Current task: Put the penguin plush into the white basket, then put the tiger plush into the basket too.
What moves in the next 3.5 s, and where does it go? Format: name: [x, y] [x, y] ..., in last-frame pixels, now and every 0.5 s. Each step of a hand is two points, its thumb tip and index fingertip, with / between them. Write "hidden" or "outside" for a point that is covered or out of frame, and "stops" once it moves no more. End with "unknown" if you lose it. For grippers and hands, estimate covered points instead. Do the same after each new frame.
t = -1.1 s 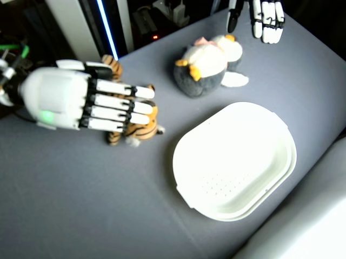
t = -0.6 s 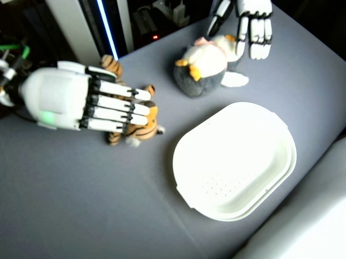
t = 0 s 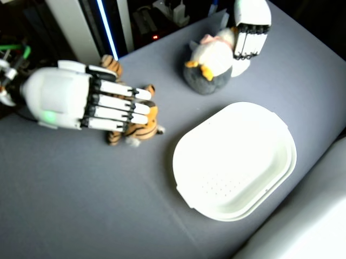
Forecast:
grey and white penguin plush: [216, 60] [258, 62] [258, 105] [262, 121] stops
orange striped tiger plush: [129, 105] [129, 105] [129, 105] [129, 105] [129, 107] [132, 112] [152, 128] [198, 158]
left robot hand: [116, 76]/[151, 96] [116, 80]/[151, 98] [117, 81]/[151, 100] [113, 70]/[149, 67] [113, 76]/[142, 80] [116, 85]/[142, 90] [140, 99]/[166, 107] [193, 121]/[221, 133]
right robot hand: [222, 32]/[237, 57] [259, 25]/[286, 49] [258, 71]/[288, 100] [241, 59]/[278, 71] [234, 45]/[272, 49] [233, 44]/[267, 45] [233, 45]/[264, 46] [235, 47]/[264, 48]

